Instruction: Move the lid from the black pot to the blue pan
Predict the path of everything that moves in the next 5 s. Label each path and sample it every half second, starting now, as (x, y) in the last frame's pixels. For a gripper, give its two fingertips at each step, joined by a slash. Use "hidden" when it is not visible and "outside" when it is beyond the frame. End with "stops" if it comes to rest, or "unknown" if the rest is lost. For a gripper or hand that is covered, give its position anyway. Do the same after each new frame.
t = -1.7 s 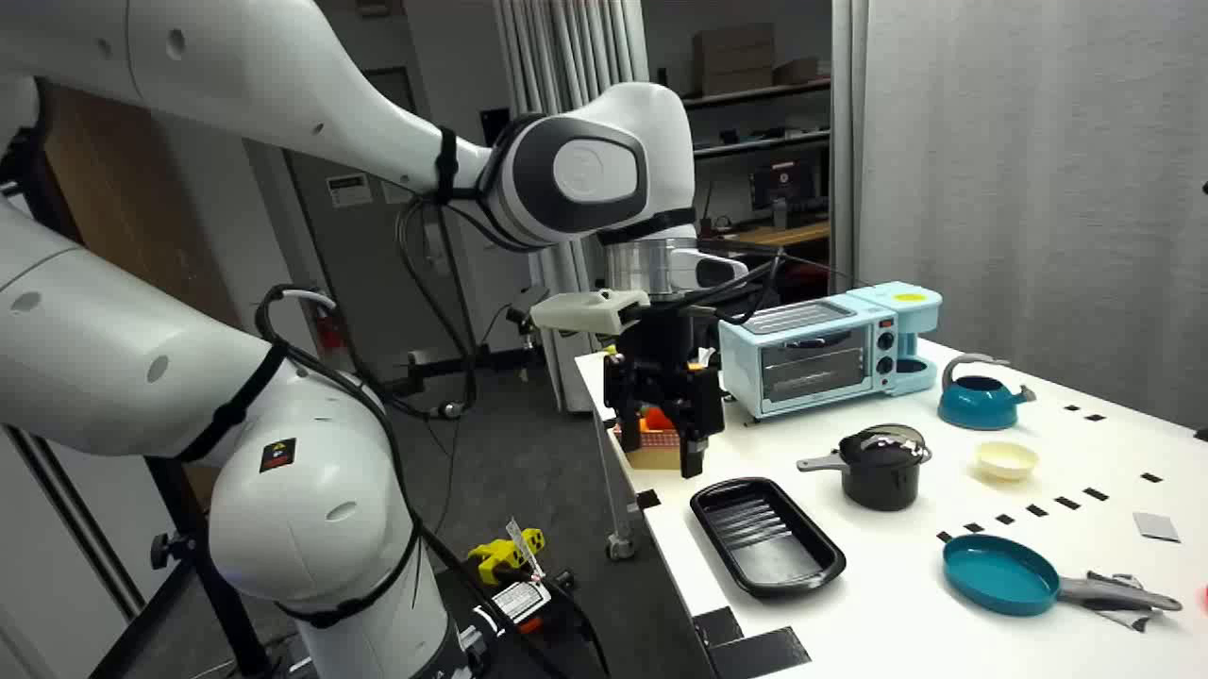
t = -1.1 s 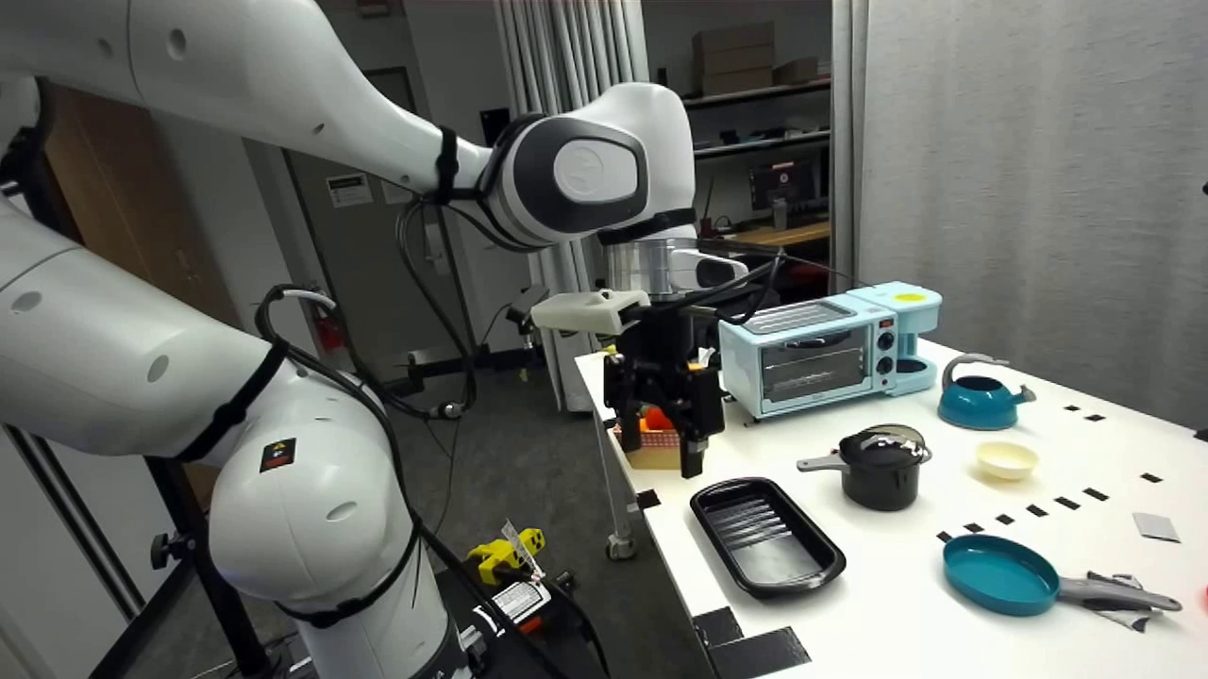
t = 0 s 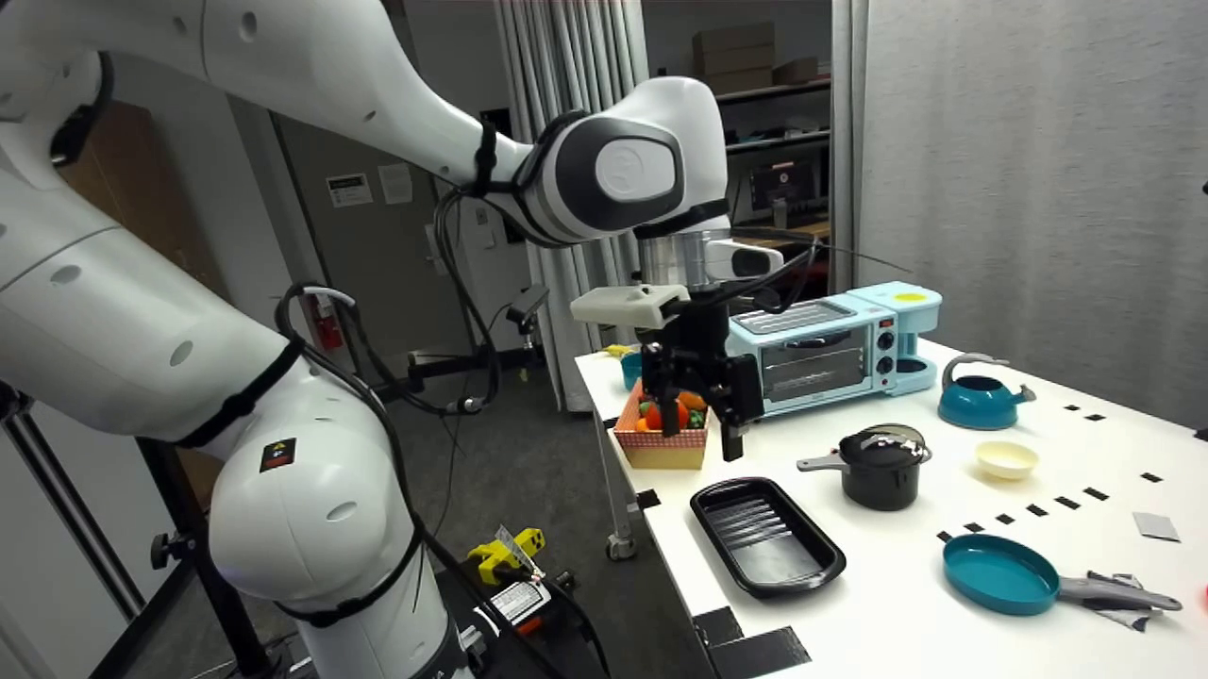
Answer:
gripper: (733, 457)/(676, 436) (793, 429)/(737, 408) (825, 400)/(775, 379) (845, 394)/(801, 373) (846, 395)/(802, 374) (858, 409)/(817, 386) (858, 418)/(826, 395) (871, 427)/(843, 403) (887, 441)/(860, 416) (907, 452)/(885, 431) (907, 446)/(900, 439)

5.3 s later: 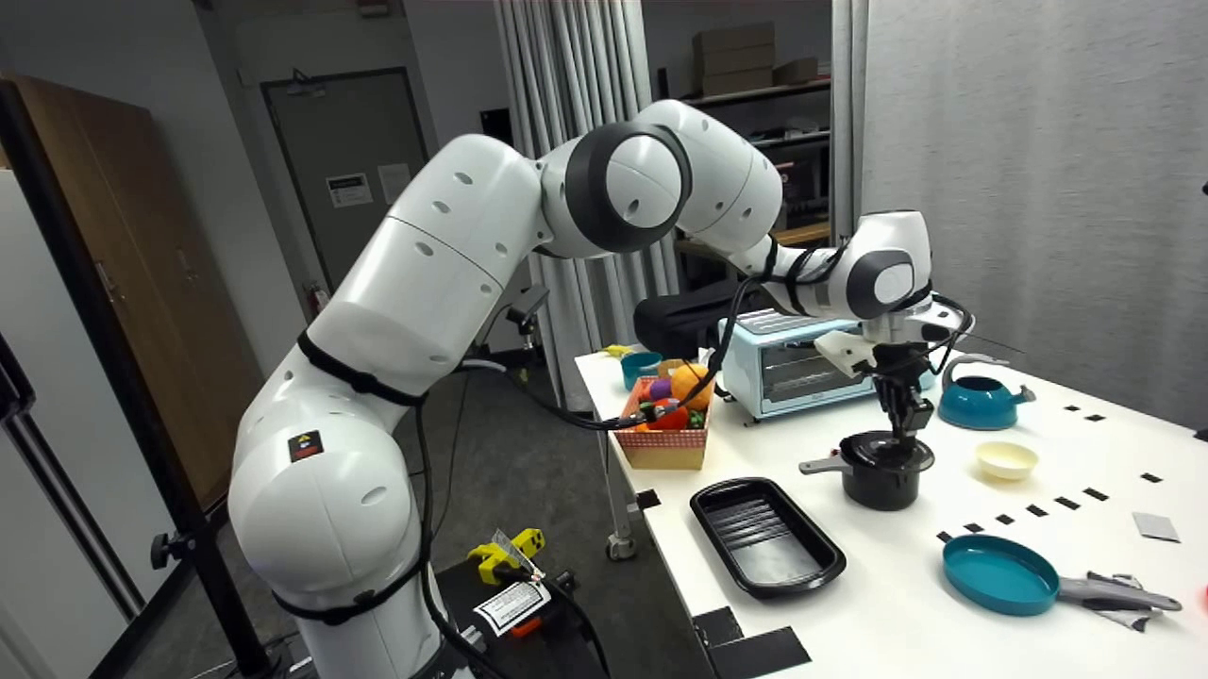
glass lid with black knob: (891, 451) (917, 456) (954, 498) (991, 542) (1004, 547) (1001, 542) (996, 551) (998, 556) stops
gripper: (909, 447)/(903, 442) (932, 450)/(927, 446) (975, 488)/(970, 482) (1010, 542)/(1005, 535) (1024, 549)/(1019, 542) (1020, 535)/(1015, 528) (1011, 552)/(1007, 546) (1011, 552)/(1007, 545) (1022, 560)/(1017, 553) (1029, 574)/(1015, 551) (1046, 550)/(1021, 513)

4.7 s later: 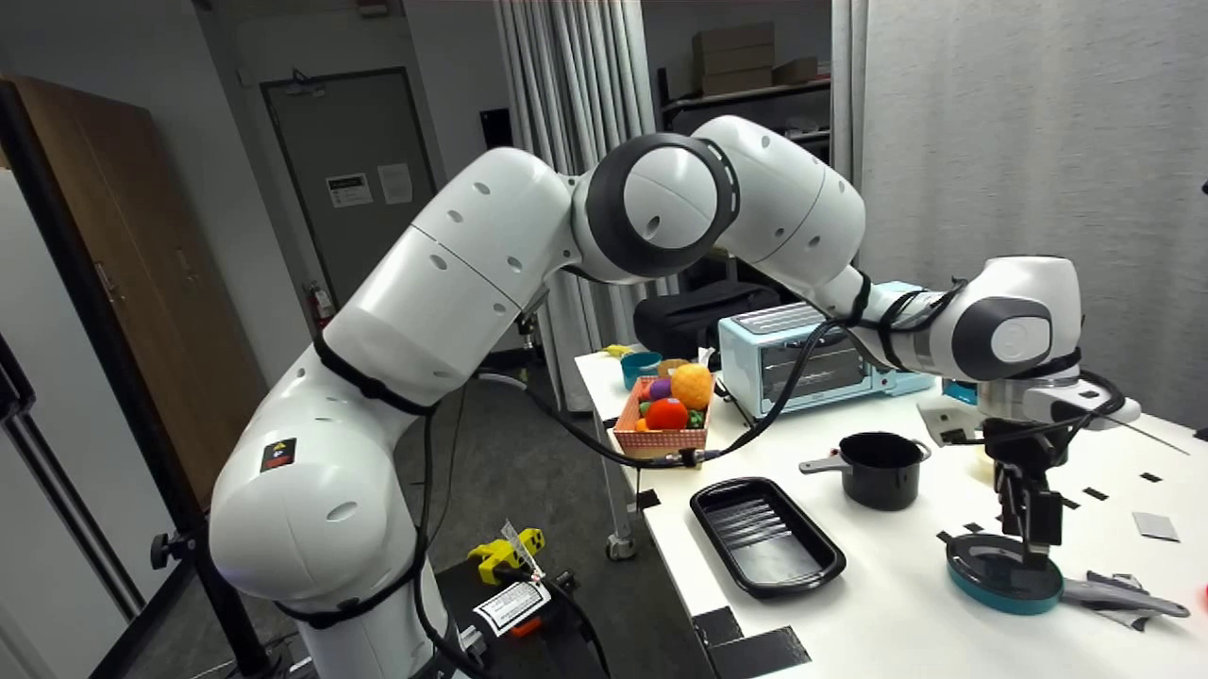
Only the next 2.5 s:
gripper: (1035, 569)/(1015, 538) (1051, 527)/(1025, 490) (1042, 481)/(1011, 441) (1029, 453)/(994, 410) (1018, 453)/(983, 409) (1018, 453)/(983, 409)

